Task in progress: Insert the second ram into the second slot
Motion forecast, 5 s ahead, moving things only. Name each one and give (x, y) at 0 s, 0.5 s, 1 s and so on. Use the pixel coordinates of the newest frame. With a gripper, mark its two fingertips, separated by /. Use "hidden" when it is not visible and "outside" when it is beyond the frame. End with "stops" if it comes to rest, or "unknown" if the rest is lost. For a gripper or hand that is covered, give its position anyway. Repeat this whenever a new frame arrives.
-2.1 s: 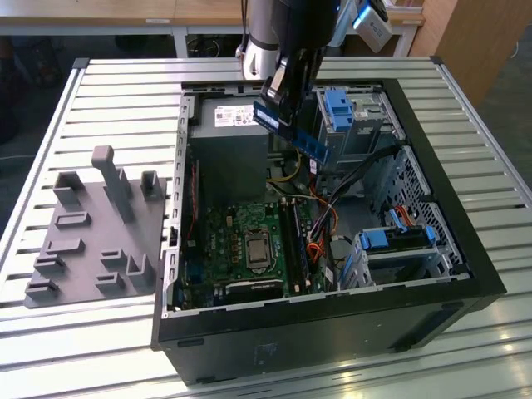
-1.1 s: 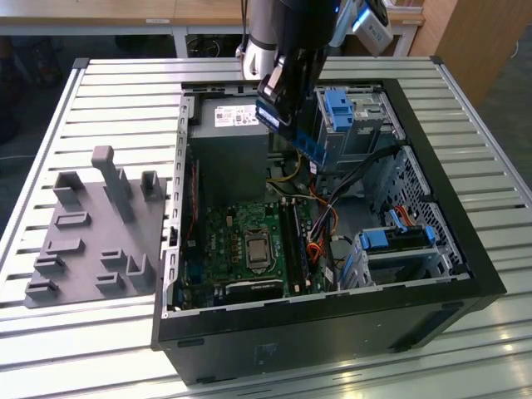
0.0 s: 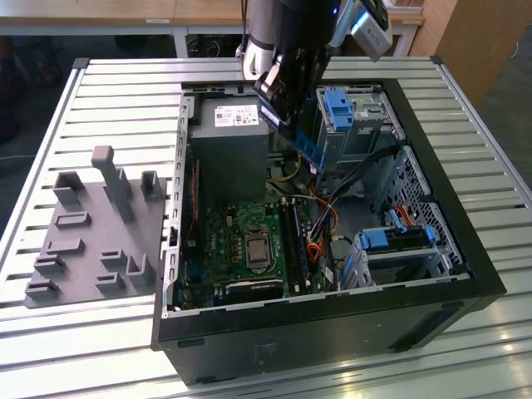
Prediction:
blue RAM stick: (289, 133) (290, 134) (290, 136) (291, 139) (292, 145) (293, 149) (293, 151) (293, 151) stops
black robot gripper: (286, 138)/(291, 135) (286, 138)/(292, 135) (286, 140)/(292, 137) (287, 143)/(293, 140) (288, 149)/(294, 146) (288, 153)/(294, 150) (289, 154)/(294, 151) (289, 154)/(296, 151) stops

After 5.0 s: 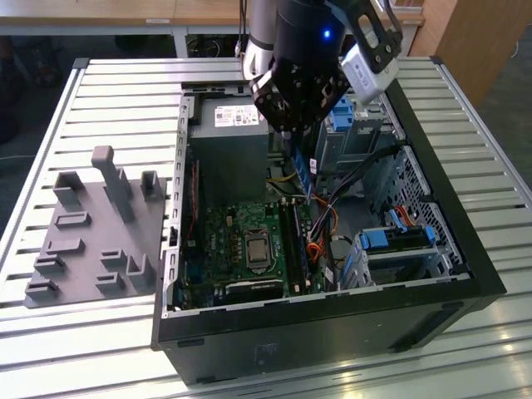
blue RAM stick: (294, 155) (294, 156) (295, 158) (295, 160) (295, 162) (295, 163) stops
black robot gripper: (290, 156)/(297, 155) (290, 158)/(297, 156) (291, 159)/(298, 158) (291, 160)/(298, 159) (291, 162)/(298, 161) (291, 163)/(298, 162) stops

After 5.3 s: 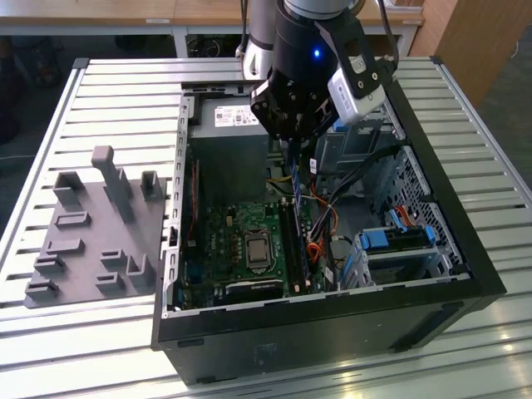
blue RAM stick: (294, 167) (294, 168) (294, 170) (294, 171) (294, 172) (294, 173) (293, 174) (292, 177) (292, 180) stops
black robot gripper: (290, 167)/(298, 166) (290, 168)/(298, 168) (290, 170)/(298, 169) (290, 171)/(297, 170) (290, 172)/(297, 171) (289, 173)/(297, 172) (289, 174)/(297, 174) (288, 177)/(296, 176) stops

